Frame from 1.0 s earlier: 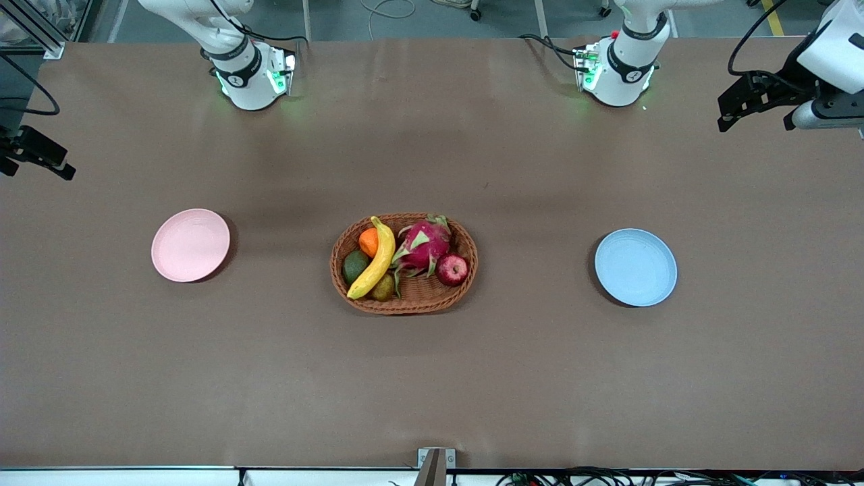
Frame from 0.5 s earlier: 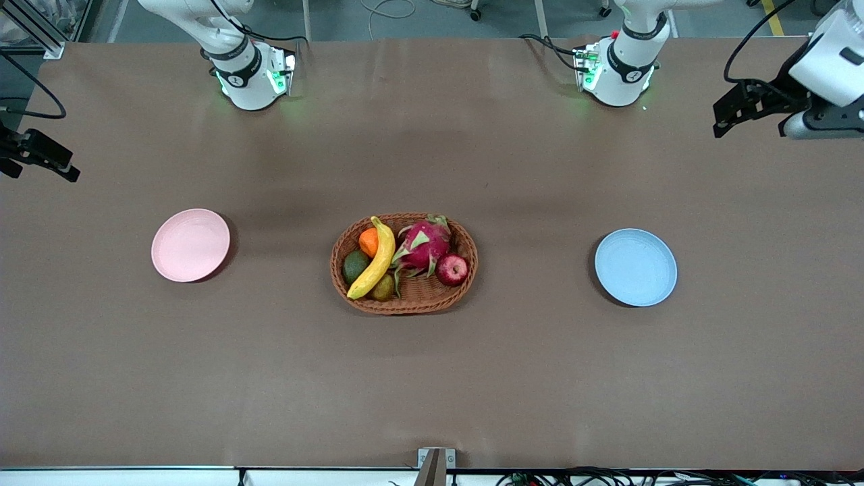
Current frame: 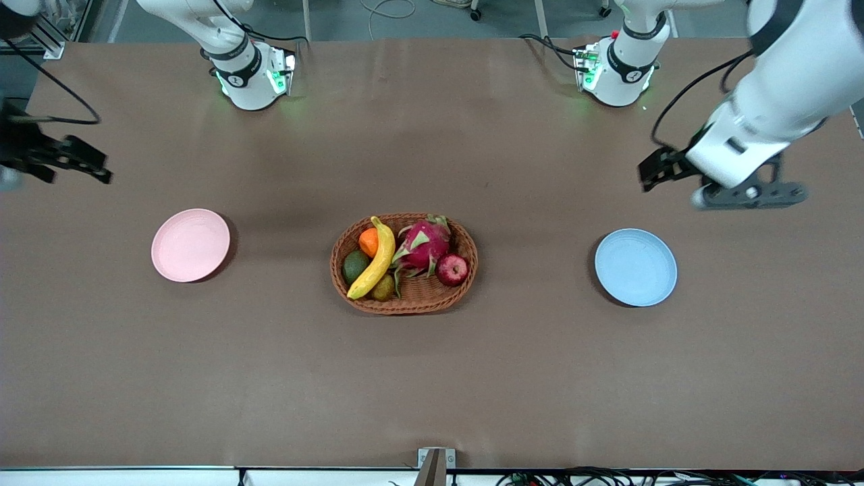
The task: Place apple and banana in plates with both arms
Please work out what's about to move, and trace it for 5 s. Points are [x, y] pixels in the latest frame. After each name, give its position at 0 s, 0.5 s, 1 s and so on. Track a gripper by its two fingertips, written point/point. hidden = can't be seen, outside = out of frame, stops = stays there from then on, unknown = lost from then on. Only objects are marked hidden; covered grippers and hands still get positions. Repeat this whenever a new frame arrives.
yellow banana: [377, 261] [377, 261] [377, 261] [377, 261] [377, 261] [377, 261] [378, 261] [381, 261] [381, 261] [381, 262] [317, 262]
red apple: [452, 270] [452, 270] [452, 270] [452, 270] [452, 270] [464, 270] [522, 271] [593, 273] [617, 270] [641, 267] [641, 254]
robot's left gripper: [648, 186]/[701, 185] [549, 236]/[592, 226] [472, 269]/[504, 248] [447, 280]/[473, 257] [443, 280]/[466, 259] [443, 283]/[463, 266] [522, 286]/[542, 263] [608, 284]/[628, 263] [632, 285]/[651, 265] [637, 281]/[657, 261] [635, 284]/[661, 258]
robot's right gripper: [56, 178]/[108, 178] [204, 214]/[249, 215] [293, 239]/[331, 248] [348, 257]/[374, 269] [363, 257]/[386, 268] [365, 256]/[388, 267] [369, 259]/[387, 268] [376, 258]/[394, 266] [376, 258]/[394, 266] [380, 261]/[393, 266] [320, 265]/[335, 270]

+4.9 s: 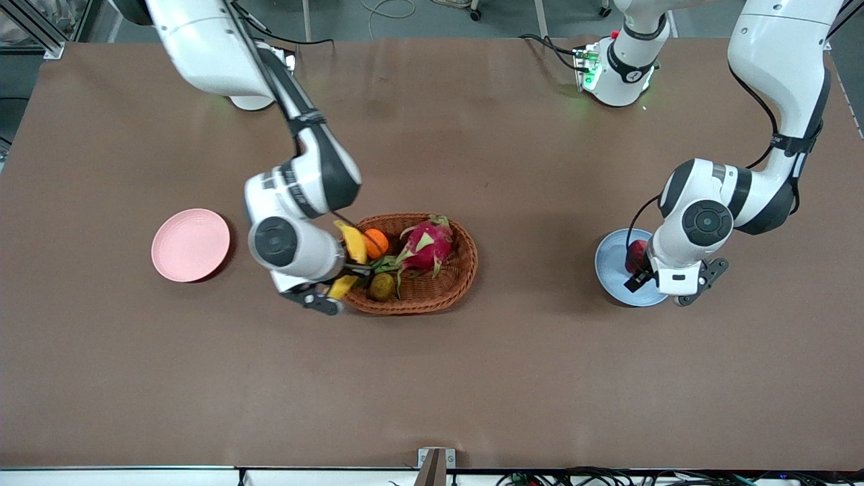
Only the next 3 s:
yellow banana: [350, 261] [196, 265] [165, 247] [174, 245] [179, 244] stops
red apple: [641, 254] hidden [661, 266] stops
robot's left gripper: [635, 283]/[660, 257] [635, 283]/[665, 256] [672, 272]/[719, 251] [708, 217]/[765, 212] [720, 155]/[779, 156] [718, 134]/[778, 133] [720, 127]/[780, 126]
robot's right gripper: [345, 263]/[360, 269] [199, 264]/[215, 266] [168, 242]/[182, 241] [178, 240]/[193, 239] [161, 237]/[192, 235] [55, 209]/[102, 208] [13, 205]/[66, 208]

